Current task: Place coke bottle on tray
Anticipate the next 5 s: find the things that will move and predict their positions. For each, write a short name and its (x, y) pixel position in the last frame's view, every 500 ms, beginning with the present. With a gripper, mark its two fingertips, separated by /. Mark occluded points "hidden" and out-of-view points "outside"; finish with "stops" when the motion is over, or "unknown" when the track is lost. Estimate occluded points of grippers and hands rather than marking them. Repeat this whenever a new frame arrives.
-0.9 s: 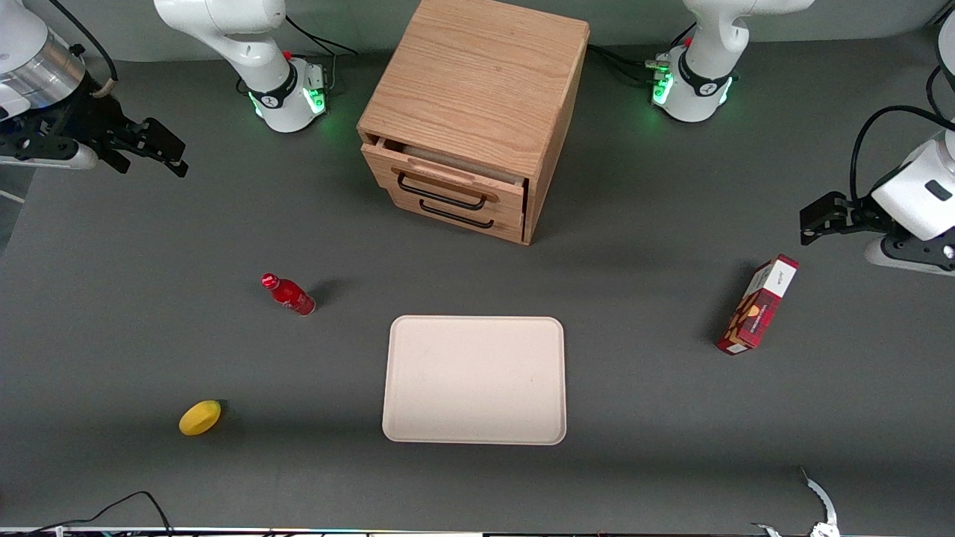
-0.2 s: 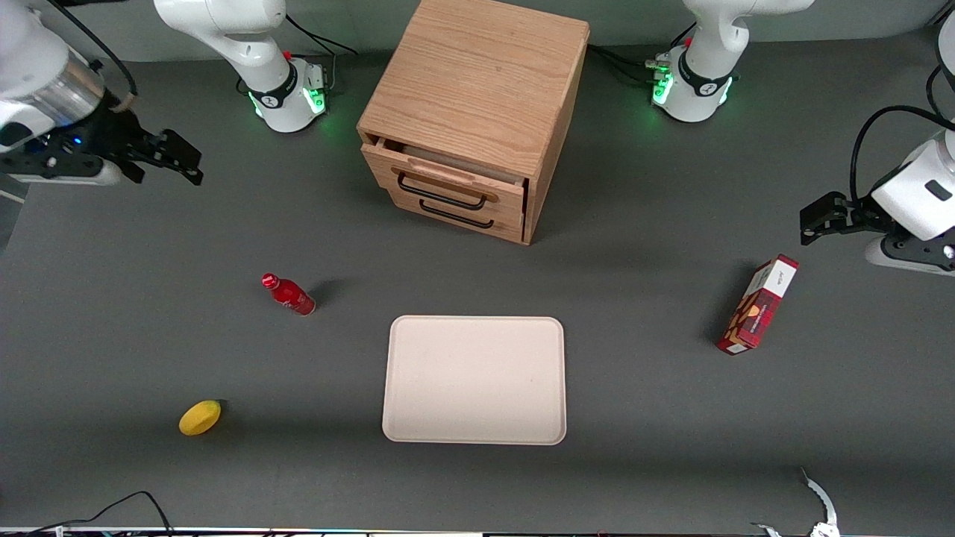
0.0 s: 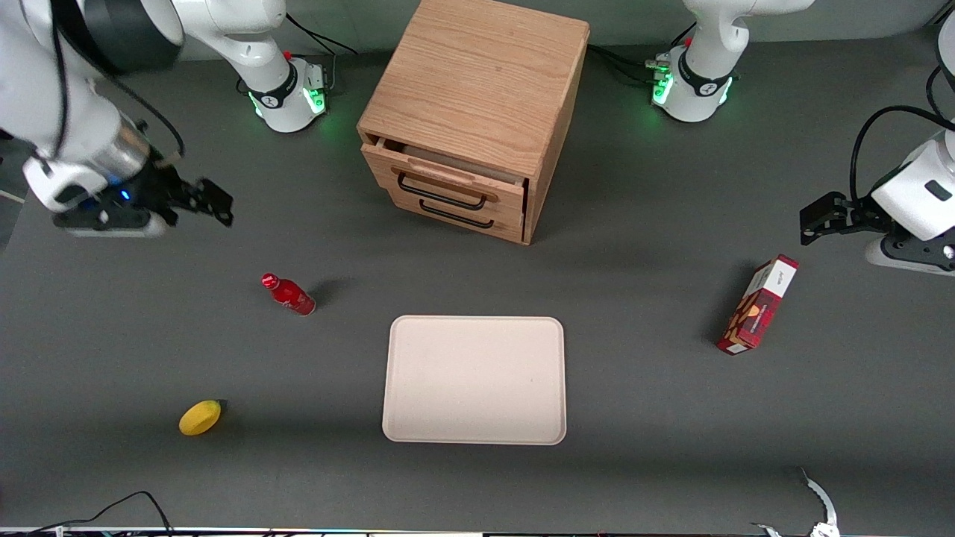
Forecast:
red coke bottle: (289, 294) (289, 294) (289, 294) (292, 295) (281, 288) (245, 257) (290, 259) (352, 337) (389, 381) (399, 392) (399, 395)
gripper: (177, 220)/(228, 220) (235, 283)/(278, 285) (253, 282)/(293, 284) (267, 285)/(285, 286) (263, 283)/(277, 283) (198, 235)/(216, 236) (239, 232)/(258, 233) (326, 332)/(342, 336) (362, 376)/(377, 381) (379, 380)/(393, 385) (377, 381)/(399, 389)

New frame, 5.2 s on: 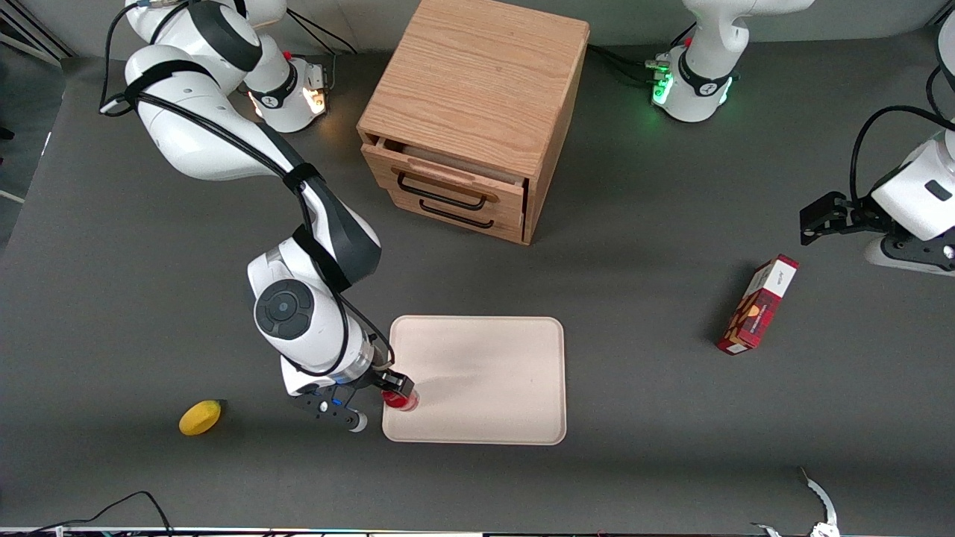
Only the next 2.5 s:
gripper: (371, 379)/(403, 392) (331, 347)/(380, 363) (184, 226)/(246, 235) (163, 209)/(213, 216) (180, 208)/(228, 215) (139, 201)/(188, 206)

